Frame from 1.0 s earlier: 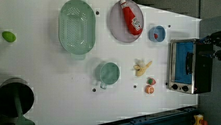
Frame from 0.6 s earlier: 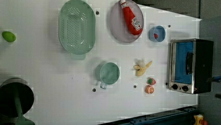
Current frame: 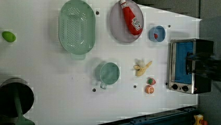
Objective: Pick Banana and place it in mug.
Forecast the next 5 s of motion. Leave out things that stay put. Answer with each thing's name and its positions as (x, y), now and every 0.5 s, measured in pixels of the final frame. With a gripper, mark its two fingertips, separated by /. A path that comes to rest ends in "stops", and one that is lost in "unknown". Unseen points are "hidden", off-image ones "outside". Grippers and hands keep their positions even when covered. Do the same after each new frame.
peeled toy banana: (142, 68) (142, 68) (142, 68) (141, 67) (144, 64) (152, 66) (182, 66) (185, 68) (156, 71) (126, 74) (109, 74)
black robot gripper: (186, 58)/(192, 71) (147, 68)/(158, 76) (137, 66)/(147, 73) (134, 66)/(141, 70) (137, 65)/(141, 68) (146, 67)/(149, 69) (174, 68)/(177, 70) (177, 70)/(180, 73) (149, 72)/(153, 77) (120, 74)/(125, 80) (110, 71)/(120, 83)

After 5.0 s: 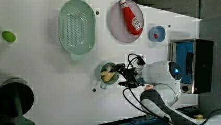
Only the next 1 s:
black robot gripper: (109, 71)/(118, 84) (126, 62)/(135, 76) (168, 52)/(173, 70)

